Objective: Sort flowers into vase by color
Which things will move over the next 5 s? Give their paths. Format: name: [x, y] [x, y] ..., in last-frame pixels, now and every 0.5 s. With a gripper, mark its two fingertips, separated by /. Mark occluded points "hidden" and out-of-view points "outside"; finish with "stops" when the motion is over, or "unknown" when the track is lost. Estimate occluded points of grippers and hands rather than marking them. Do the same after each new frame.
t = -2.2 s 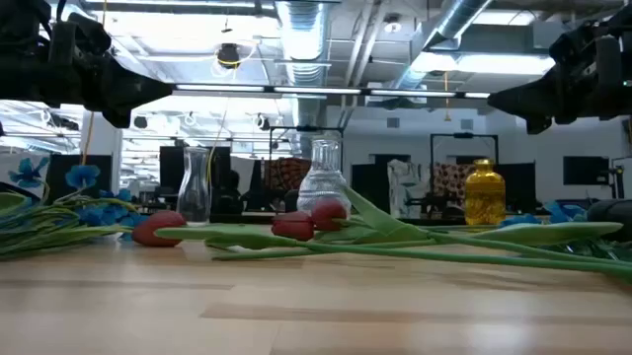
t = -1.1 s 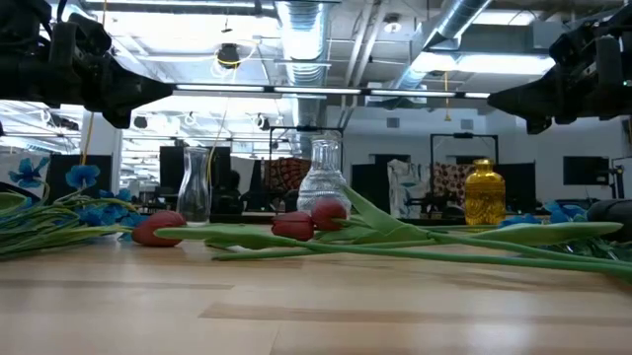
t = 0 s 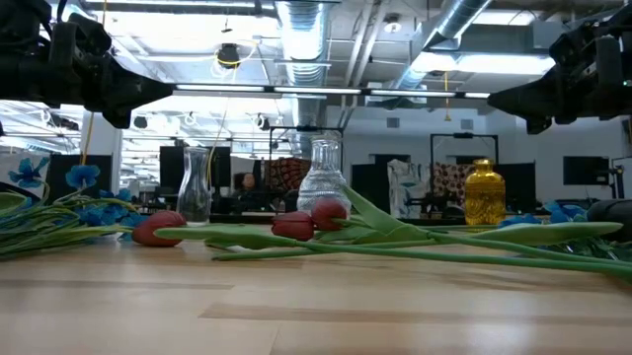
robot's left gripper: [171, 94]/[171, 94] [173, 100]/[173, 94] [170, 91]/[172, 65] [161, 72]/[169, 46] [123, 73]/[152, 39] [19, 106]/[75, 83] [8, 187]/[66, 178] outside/[46, 226] outside/[64, 227] outside/[60, 249] [14, 244]/[59, 242]

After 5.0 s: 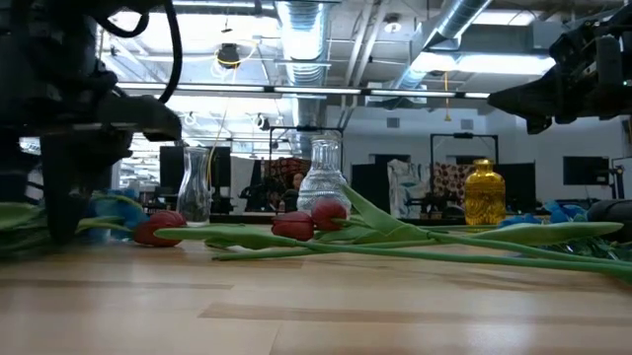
blue flower bunch: [67, 218] [117, 192] [151, 130] [193, 45] [184, 41] [197, 44] [211, 55] [216, 69] [217, 81] [210, 104] [208, 114]
robot's left gripper: [14, 244]/[59, 242] [96, 231]/[98, 231] [140, 140]/[140, 140] [195, 63]/[195, 63] [172, 53]/[172, 53] [210, 48]/[210, 48] [215, 78]/[215, 78] [211, 94]/[212, 93] [215, 97]/[217, 97] [205, 100]/[217, 98] [187, 96]/[201, 92]

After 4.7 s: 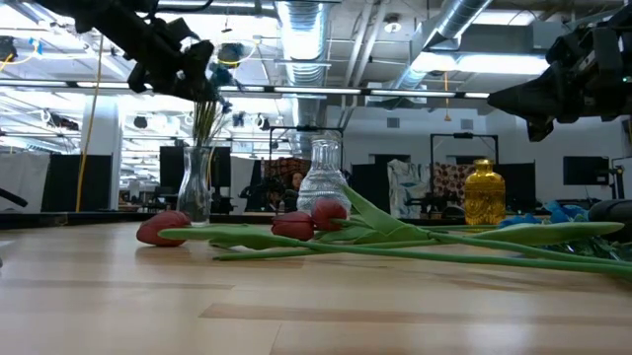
robot's left gripper: [198, 99]/[212, 96] [175, 95]/[189, 91] [165, 93]/[177, 86] [173, 96]/[181, 83] [176, 89]/[182, 75] stops
robot's right gripper: [489, 103]/[488, 105] [490, 86]/[487, 94] [496, 49]/[486, 73] [459, 60]/[461, 77] [422, 95]/[426, 103] [393, 154]/[397, 154] [378, 199]/[382, 195] [380, 227]/[384, 222] [390, 230]/[392, 229] stops

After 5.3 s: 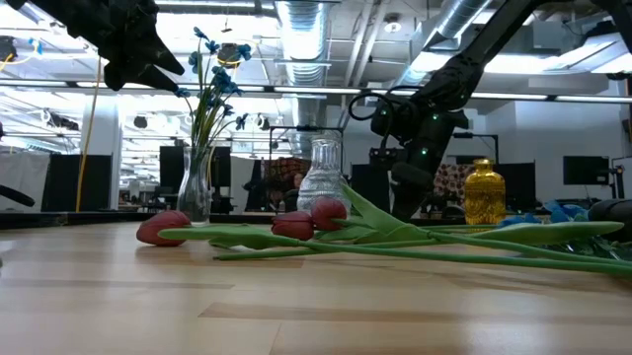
black tulip: hidden hidden [377, 183] [382, 113] [407, 56] [438, 44] [444, 58] [446, 71] [452, 88] [459, 106] [464, 120]
robot's right gripper: [392, 229]/[393, 229] [393, 229]/[393, 229] [391, 214]/[391, 214] [390, 122]/[390, 122] [412, 43]/[412, 43] [440, 45]/[440, 45] [445, 66]/[445, 66] [446, 79]/[446, 80] [450, 101]/[451, 101] [451, 105]/[457, 106] [472, 134]/[482, 135]

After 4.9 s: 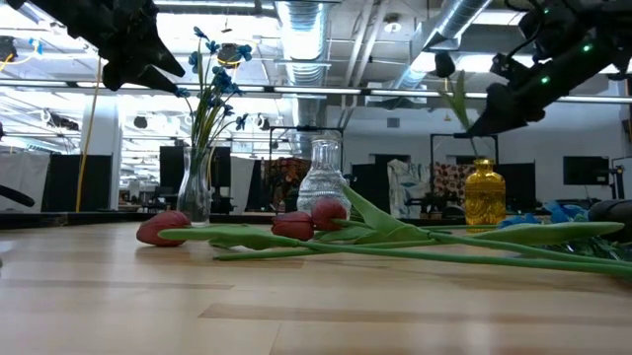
black tulip: hidden hidden hidden hidden hidden hidden [34, 224] [110, 172] [217, 68] [277, 39] [280, 37]
robot's left gripper: [175, 90]/[182, 77] [178, 85]/[179, 65] [186, 87]/[174, 64] [64, 133]/[27, 100] outside outside outside [16, 174]/[16, 174] [226, 64]/[226, 64] [284, 40]/[284, 40] [290, 25]/[290, 25]
robot's right gripper: [467, 133]/[478, 134] [474, 119]/[484, 121] [488, 127]/[499, 130] [486, 125]/[493, 130] [484, 118]/[488, 126] [482, 110]/[484, 120] [477, 99]/[477, 110] [471, 84]/[469, 97] [457, 39]/[452, 60] [399, 8]/[396, 32] outside/[346, 25]

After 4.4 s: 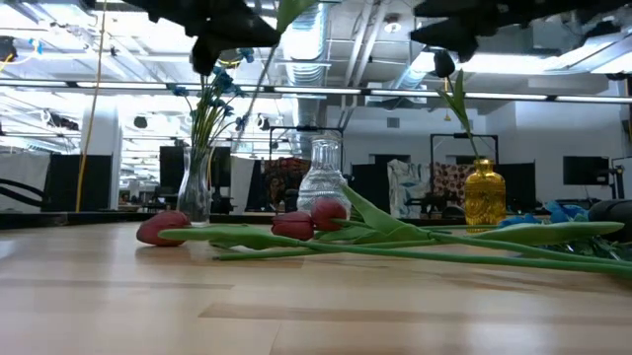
black tulip: [276, 39] [280, 38] [283, 36] [285, 35] [285, 34] [305, 18] [357, 23] [417, 33] [477, 42] [484, 50] [477, 58]
robot's left gripper: [279, 41]/[279, 41] [290, 25]/[290, 25] [291, 23]/[291, 23] [291, 22]/[291, 22] [291, 23]/[291, 22] [290, 27]/[293, 12] [288, 35]/[292, 17] stops
robot's right gripper: [414, 13]/[410, 36] outside/[353, 25] outside/[303, 19] outside/[281, 17] [279, 5]/[280, 11] [300, 12]/[301, 16] outside/[383, 2] [453, 14]/[453, 16] [473, 30]/[474, 30] [475, 37]/[477, 37] [462, 50]/[464, 50]

